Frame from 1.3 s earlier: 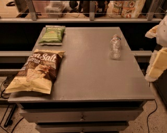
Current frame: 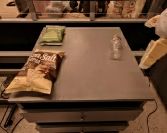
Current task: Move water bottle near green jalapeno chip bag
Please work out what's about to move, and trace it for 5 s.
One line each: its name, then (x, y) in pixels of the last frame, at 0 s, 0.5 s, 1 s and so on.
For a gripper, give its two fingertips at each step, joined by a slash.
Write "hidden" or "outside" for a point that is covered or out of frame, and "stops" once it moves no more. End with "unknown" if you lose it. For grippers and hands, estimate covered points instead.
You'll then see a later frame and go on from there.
clear plastic water bottle: (116, 47) (116, 47) (116, 47) (116, 47) (116, 47) (116, 47) (116, 46) (113, 44) (106, 40) (99, 34) (93, 33)
robot gripper with yellow fingers: (143, 66)/(146, 24) (141, 64)/(147, 25) (139, 62)/(147, 25) (130, 55)/(143, 29) (121, 51)/(138, 34) (114, 52)/(126, 39) (109, 52)/(119, 42) (108, 53)/(114, 46) (107, 49)/(110, 44) (104, 45)/(105, 39) (98, 43)/(99, 37)

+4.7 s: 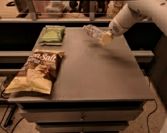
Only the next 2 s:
clear plastic water bottle: (97, 33) (90, 33) (84, 33) (77, 34) (68, 34)
robot gripper with yellow fingers: (102, 43)/(104, 37) (96, 43)/(97, 37) (89, 43)/(91, 38) (82, 43)/(83, 38) (73, 44)/(75, 38)

